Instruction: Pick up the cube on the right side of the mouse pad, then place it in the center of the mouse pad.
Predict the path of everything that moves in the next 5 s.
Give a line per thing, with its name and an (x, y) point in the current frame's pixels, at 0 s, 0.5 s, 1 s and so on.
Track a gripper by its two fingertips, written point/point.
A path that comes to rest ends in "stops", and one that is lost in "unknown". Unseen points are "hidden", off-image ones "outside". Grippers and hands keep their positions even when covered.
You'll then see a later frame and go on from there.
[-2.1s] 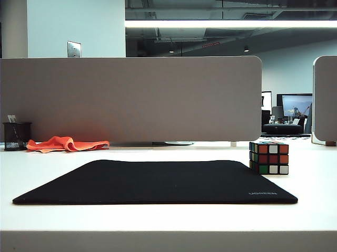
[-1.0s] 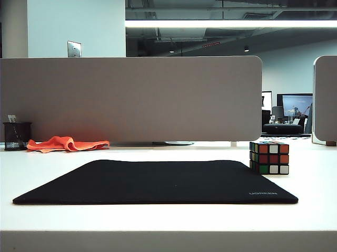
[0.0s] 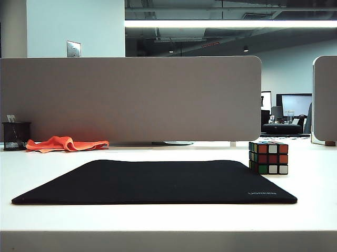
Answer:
Rubik's cube: (269, 158) (269, 158) (269, 158) (269, 158) (269, 158) (269, 158) (269, 158) (252, 113) (214, 71) (174, 93) (163, 146)
robot's left gripper: outside (0, 34)/(12, 29) (15, 52)/(36, 40) (17, 49)/(40, 35) (21, 48)/(44, 34) (21, 48)/(44, 34) (21, 49)/(44, 35) (21, 49)/(44, 35) (20, 53)/(43, 39) (19, 54)/(43, 40) (18, 60)/(41, 45)
robot's right gripper: outside (302, 48)/(312, 51) (263, 71)/(302, 77) (244, 112)/(281, 113) (251, 154)/(291, 152) (246, 155)/(286, 154) (253, 155)/(282, 155) (252, 128)/(279, 127) (194, 38)/(217, 45) (159, 95)/(184, 99) (149, 142)/(174, 143)

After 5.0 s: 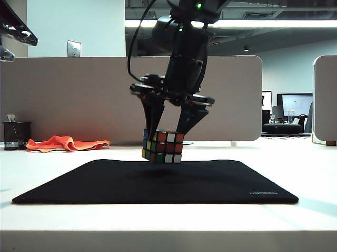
Rubik's cube: (163, 146) (159, 155) (157, 158) stops
robot's left gripper: (18, 60)/(41, 45) (18, 60)/(41, 45) (18, 58)/(41, 44) (20, 57)/(40, 45) (26, 50)/(30, 48) outside outside outside outside outside outside
robot's right gripper: (149, 142)/(174, 143) (138, 146)/(174, 150) (192, 96)/(203, 97) (254, 23)/(255, 24) (283, 4)/(284, 4) (322, 4)/(323, 4) outside outside outside outside outside

